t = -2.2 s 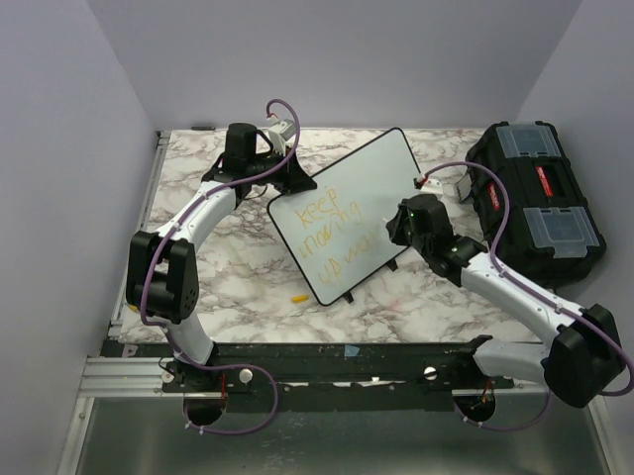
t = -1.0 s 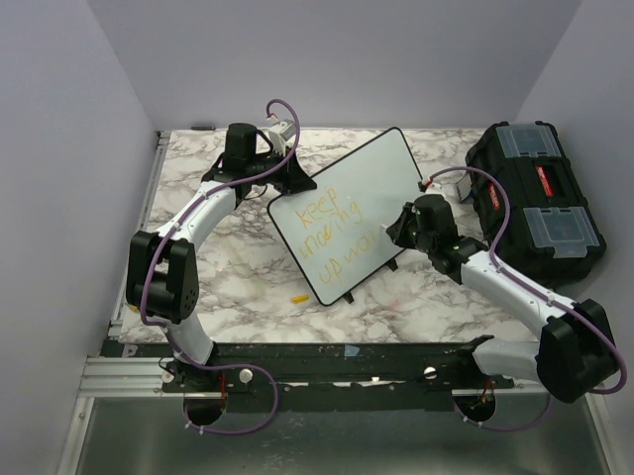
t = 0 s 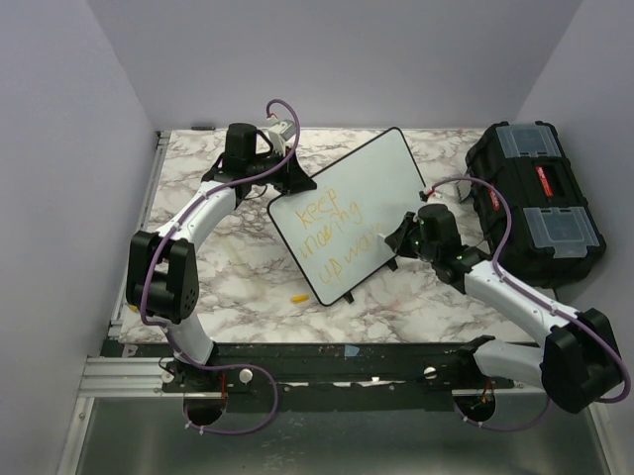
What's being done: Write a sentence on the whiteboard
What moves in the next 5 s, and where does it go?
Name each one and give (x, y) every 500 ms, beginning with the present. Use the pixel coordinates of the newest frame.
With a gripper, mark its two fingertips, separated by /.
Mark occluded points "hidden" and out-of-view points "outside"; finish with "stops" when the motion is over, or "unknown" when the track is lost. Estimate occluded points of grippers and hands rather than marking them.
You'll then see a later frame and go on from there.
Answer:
whiteboard: (358, 215) (358, 215) (358, 215) (358, 215) (358, 215) (357, 215) (356, 216) (355, 219) (365, 235) (379, 242) (381, 243)
white marker: (396, 243) (396, 232) (394, 222) (396, 229) (399, 235) (404, 232) (409, 229) (411, 230) (412, 230) (419, 226) (421, 225)
robot's left gripper: (314, 183)/(316, 184) (314, 184)/(316, 185) (314, 184)/(316, 185) (314, 184)/(316, 185) (314, 184)/(316, 185) (314, 184)/(316, 185) (314, 185)/(315, 186) (309, 191)/(310, 192) (313, 209)/(315, 210) (335, 214)/(336, 214) (334, 212)/(337, 214)
robot's right gripper: (388, 239)/(390, 240) (388, 227)/(391, 227) (385, 217)/(387, 217) (387, 225)/(389, 225) (390, 232)/(392, 233) (398, 235)/(400, 236) (407, 218)/(409, 219) (406, 225)/(408, 226) (407, 226)/(409, 226) (417, 220)/(420, 220) (417, 220)/(419, 221)

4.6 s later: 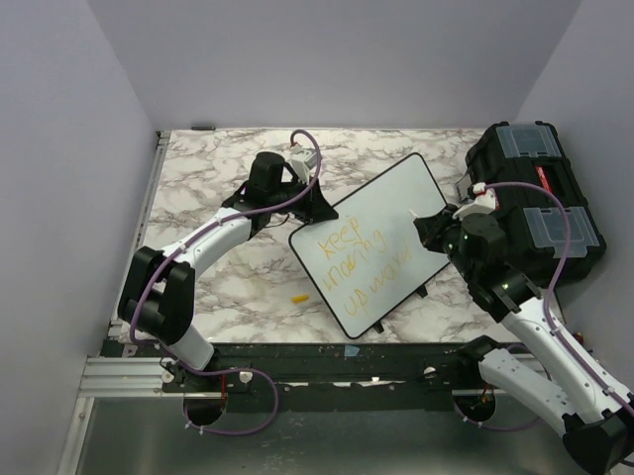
robot's left gripper: (335, 213)/(337, 214) (333, 212)/(337, 214) (331, 215)/(338, 220) (323, 213)/(338, 224) (300, 206)/(320, 221) (264, 262)/(286, 267) (286, 294)/(306, 298) (295, 291)/(315, 299) (292, 293)/(311, 300) (300, 299)/(307, 302) (295, 303)/(312, 308)

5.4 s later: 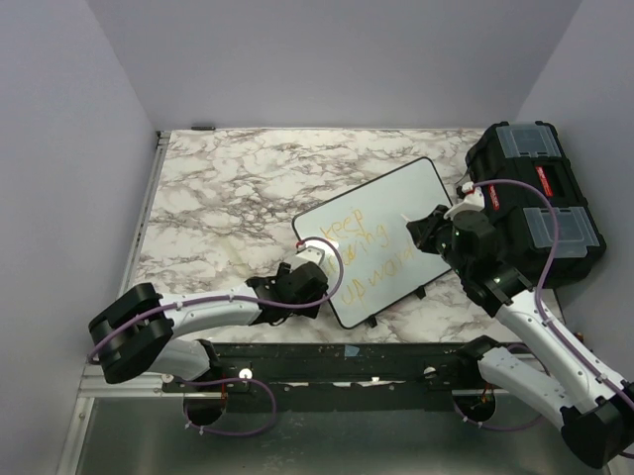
white marker: (415, 228) (414, 228) (414, 228) (412, 228) (400, 228) (369, 240) (355, 253) (354, 263) (352, 267) stops
yellow marker cap: hidden hidden hidden hidden hidden (307, 290) (315, 285) (315, 278) stops
robot's left gripper: (292, 294)/(315, 302) (304, 294)/(316, 300) (308, 299)/(311, 300) (311, 302)/(314, 303) (307, 306)/(307, 306) (306, 290)/(307, 290) (318, 288)/(318, 288) (315, 276)/(316, 278) (319, 274)/(319, 275) stops
robot's right gripper: (411, 223)/(413, 224) (410, 223)/(412, 224) (410, 223)/(412, 223) (409, 223)/(411, 223) (393, 225)/(395, 225) (363, 239)/(364, 238) (352, 255)/(352, 254) (352, 264)/(352, 263) (352, 270)/(353, 269) stops

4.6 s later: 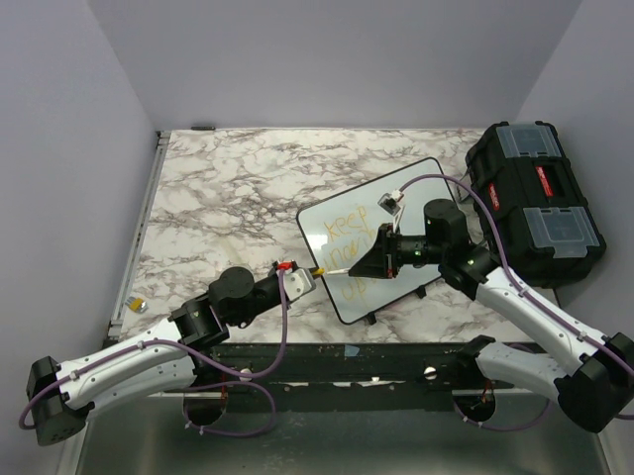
white marker: (350, 270) (348, 269) (347, 268) (347, 268) (347, 268) (348, 267) (347, 268) (348, 272) (350, 280) (352, 288) (348, 288)
yellow marker cap: (316, 272) (317, 273) (317, 276) (317, 275) (318, 274) (319, 272) (319, 273) (321, 277) (325, 285) (329, 294) (325, 293)
robot's left gripper: (318, 271)/(319, 272) (319, 272)/(319, 273) (319, 275)/(320, 276) (321, 275)/(321, 277) (320, 273)/(320, 274) (321, 273)/(322, 274) (320, 271)/(321, 272) (322, 276)/(323, 277) (327, 289)/(327, 290) (329, 295)/(329, 296) (331, 300)/(331, 301)
robot's right gripper: (349, 272)/(350, 271) (349, 270)/(350, 270) (348, 269)/(349, 268) (347, 271)/(348, 270) (348, 269)/(349, 268) (349, 269)/(349, 268) (349, 269)/(350, 268) (347, 273)/(348, 273) (341, 287)/(342, 286) (340, 292)/(341, 291) (341, 297)/(341, 296)

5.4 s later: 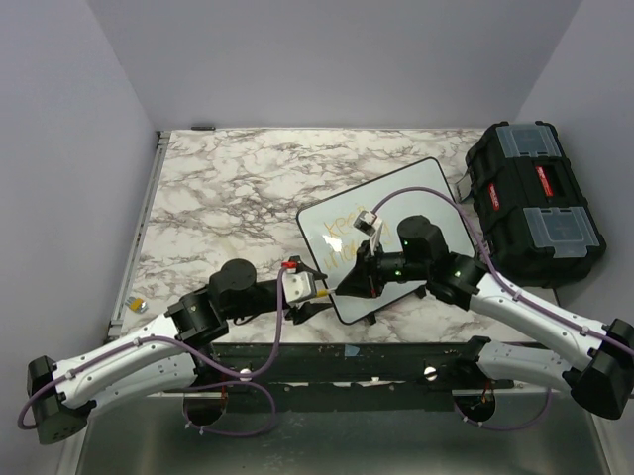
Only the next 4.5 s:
white marker: (346, 289) (345, 285) (337, 275) (305, 250) (264, 237) (262, 259) (268, 267) stops
yellow marker cap: (322, 293) (321, 288) hidden hidden hidden hidden (263, 286) stops
robot's left gripper: (327, 278)/(333, 303) (329, 277)/(335, 298) (334, 284)/(335, 287) (298, 261)/(300, 262) (258, 253)/(261, 253) (261, 268)/(263, 267) (250, 270)/(273, 263) (246, 253)/(274, 247) (223, 246)/(255, 240) (198, 258)/(236, 254)
robot's right gripper: (336, 290)/(337, 289) (334, 285)/(335, 284) (331, 286)/(337, 277) (335, 252)/(359, 243) (341, 246)/(369, 238) (341, 246)/(369, 239) (343, 248)/(372, 241) (349, 240)/(378, 232) (367, 223)/(397, 217) (397, 230)/(426, 227)

